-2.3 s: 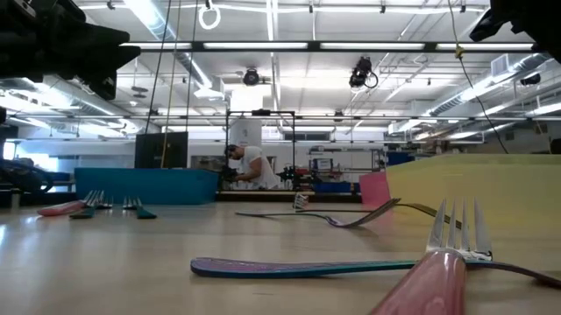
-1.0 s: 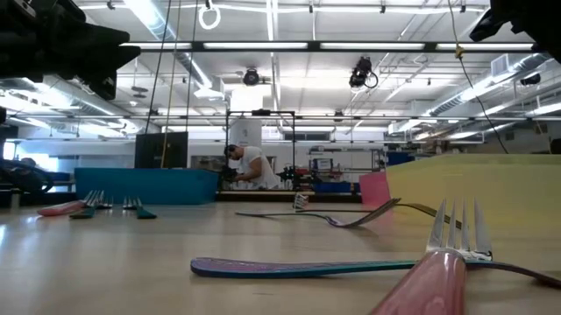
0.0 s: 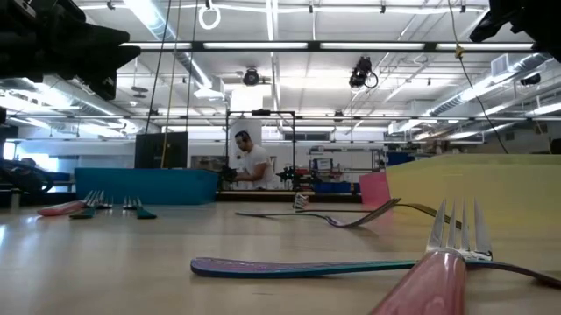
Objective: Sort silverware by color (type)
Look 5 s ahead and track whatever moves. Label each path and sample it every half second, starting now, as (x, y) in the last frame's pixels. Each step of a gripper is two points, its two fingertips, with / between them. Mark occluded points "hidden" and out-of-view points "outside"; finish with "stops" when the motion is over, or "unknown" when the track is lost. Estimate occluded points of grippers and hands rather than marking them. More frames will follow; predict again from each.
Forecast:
robot's right gripper: outside outside outside outside outside outside outside outside (502, 24)/(510, 56) outside outside

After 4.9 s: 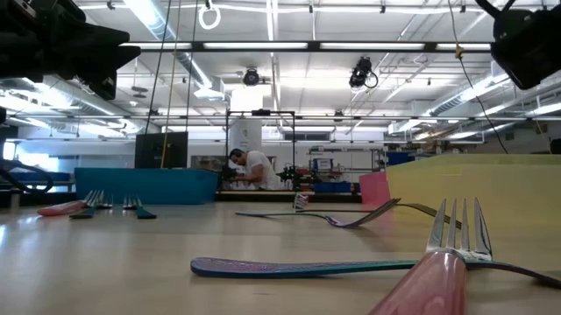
teal-handled utensil: hidden hidden hidden hidden (542, 126) (522, 135) (500, 145) (478, 154) hidden hidden hidden
robot's right gripper: outside outside outside outside outside (448, 94)/(448, 95) (460, 119)/(460, 119) (484, 154)/(483, 155) (459, 150)/(460, 150) (414, 130)/(416, 133) (362, 92)/(364, 95)

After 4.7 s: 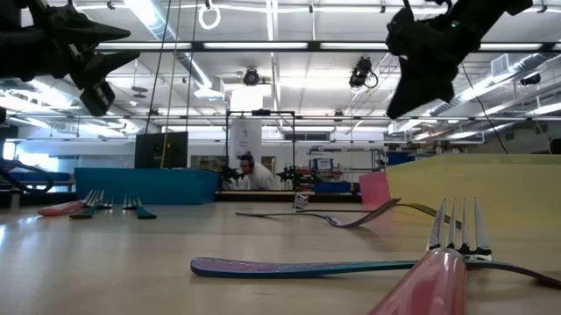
robot's left gripper: (137, 55)/(129, 36) (137, 54)/(129, 36) (139, 51)/(131, 32) (139, 50)/(131, 32) (140, 64)/(132, 48) (141, 62)/(133, 46) (143, 59)/(136, 43) (146, 47)/(141, 30) (150, 53)/(145, 31) (162, 58)/(164, 38) (133, 100)/(143, 85)
robot's right gripper: (387, 115)/(389, 117) (349, 75)/(351, 78) (346, 73)/(347, 75) (343, 83)/(344, 85) (334, 89)/(336, 91) stops

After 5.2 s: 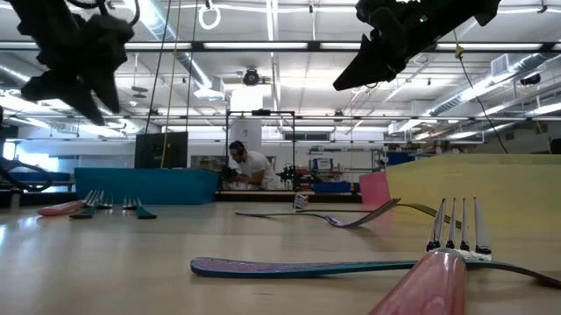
pink-handled knife: (72, 207) (72, 207) (72, 207) (72, 207) (72, 207) (75, 207) (67, 198) (57, 186) (68, 159) (128, 139) (156, 147)
teal-handled fork: (88, 207) (88, 207) (88, 207) (88, 207) (88, 207) (96, 209) stops
robot's left gripper: (102, 124)/(117, 114) (78, 148)/(95, 142) (57, 172)/(76, 173) (58, 186)/(79, 189) (64, 201)/(86, 205) (61, 210)/(78, 214) (44, 208)/(49, 210) (40, 201)/(44, 203) (75, 151)/(79, 154) (145, 112)/(147, 114) (143, 143)/(145, 145)

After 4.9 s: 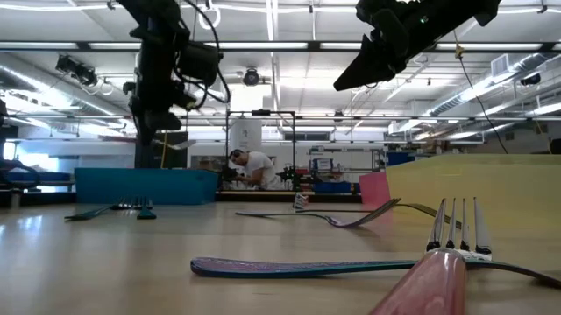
pink-handled knife: (154, 143) (163, 164) (167, 163) hidden hidden hidden hidden hidden hidden hidden hidden
gold metal fork: (380, 211) (380, 211) (380, 211) (380, 211) (380, 211) (380, 211) (380, 211) (380, 211) (375, 211) (364, 208) (338, 148)
robot's left gripper: (144, 141)/(146, 143) (158, 164)/(159, 166) (167, 162)/(169, 165) (172, 159)/(175, 162) (188, 139)/(189, 137) (180, 130)/(177, 126) stops
robot's right gripper: (335, 87)/(336, 89) (337, 90)/(338, 92) (342, 94)/(342, 97) (342, 91)/(342, 94) (341, 69)/(340, 77) (339, 129)/(342, 140) (336, 172)/(340, 177) (337, 211)/(343, 212) (338, 218)/(345, 219) (337, 215)/(337, 215) (313, 173)/(313, 174)

